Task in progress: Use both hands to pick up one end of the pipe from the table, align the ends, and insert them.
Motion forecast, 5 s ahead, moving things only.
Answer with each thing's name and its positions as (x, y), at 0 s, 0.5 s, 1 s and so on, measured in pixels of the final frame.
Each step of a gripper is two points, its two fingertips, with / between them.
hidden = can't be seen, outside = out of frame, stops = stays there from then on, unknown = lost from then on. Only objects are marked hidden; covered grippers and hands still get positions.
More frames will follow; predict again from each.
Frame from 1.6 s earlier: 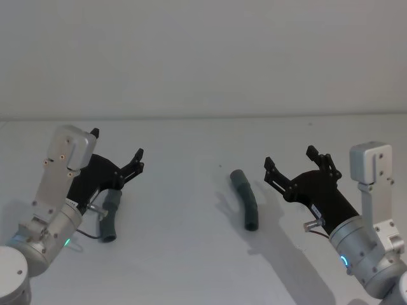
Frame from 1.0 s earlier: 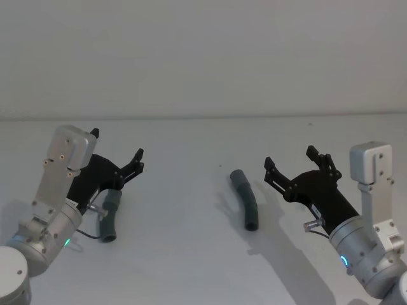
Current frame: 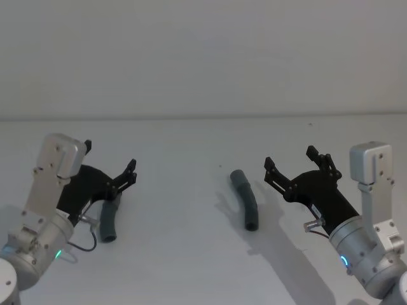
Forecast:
gray pipe with white connector: (111, 210) (111, 210) (111, 210) (111, 210) (111, 210) (111, 210) (111, 210) (112, 210) (114, 210) (113, 204) (118, 185)
robot's left gripper: (91, 142)/(133, 161) (84, 159)/(128, 174) (85, 175)/(131, 183) (88, 184)/(134, 190) (93, 193)/(136, 198) (93, 195)/(136, 199) (96, 198)/(138, 201) (106, 199)/(133, 200) (109, 200)/(123, 200) (106, 196)/(121, 197) (113, 174)/(127, 177)

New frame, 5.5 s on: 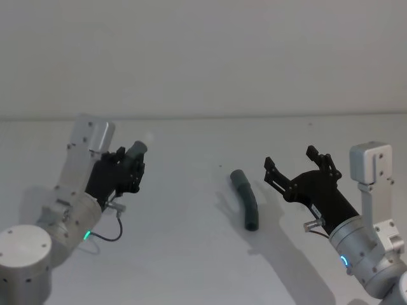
gray pipe with white connector: (125, 165) (133, 158) (136, 163) (138, 172) (137, 180) (137, 182) stops
robot's left gripper: (125, 150)/(139, 155) (137, 141)/(150, 149) (144, 143)/(154, 154) (145, 155)/(152, 168) (141, 167)/(146, 182) (141, 170)/(145, 185) stops
robot's right gripper: (268, 159)/(309, 147) (268, 159)/(309, 147) (268, 159)/(309, 147) (268, 159)/(309, 147) (268, 159)/(309, 147) (268, 159)/(309, 147) (257, 155)/(298, 140) (242, 163)/(283, 149) (237, 174)/(277, 162) (228, 189)/(267, 174) (230, 197)/(267, 181)

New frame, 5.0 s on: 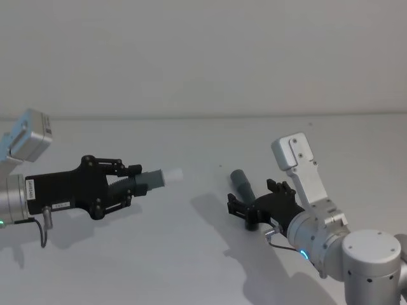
gray corrugated pipe: (247, 199) (247, 199) (247, 199) (247, 199) (247, 199) (249, 196) (249, 188) (245, 171) (238, 159) (237, 162) (242, 173)
robot's right gripper: (230, 197)/(267, 181) (229, 198)/(265, 183) (228, 197)/(263, 183) (229, 197)/(264, 184) (230, 197)/(260, 185) (240, 193)/(253, 188) (242, 183)/(251, 180) (236, 166)/(244, 161) (229, 157)/(236, 150) (226, 162)/(231, 152) (233, 176)/(235, 164)

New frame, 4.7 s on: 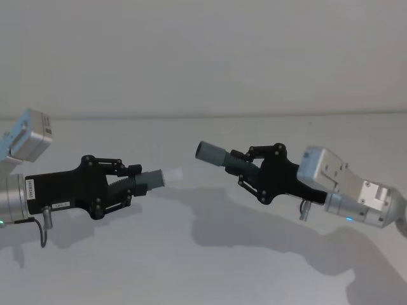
gray corrugated pipe: (237, 165) (245, 179) (250, 179) (248, 177) (242, 175) (233, 173) (227, 171) (225, 170) (224, 170) (223, 171) (220, 171)
robot's right gripper: (228, 166)/(231, 155) (239, 183)/(240, 171) (247, 187)/(247, 175) (242, 180)/(242, 168) (236, 180)/(236, 169) (226, 178)/(226, 166) (220, 176)/(220, 165) (218, 175)/(218, 163) (217, 174)/(217, 162) (216, 174)/(216, 163) (213, 177)/(213, 165)

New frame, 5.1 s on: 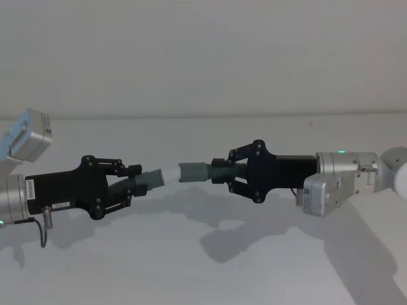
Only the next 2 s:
gray corrugated pipe: (219, 172) (217, 170) (218, 166) (218, 166) (214, 163)
robot's right gripper: (212, 177)/(212, 165) (210, 175)/(210, 163) (212, 171)/(211, 160) (211, 171)/(211, 160) (207, 169)/(207, 157)

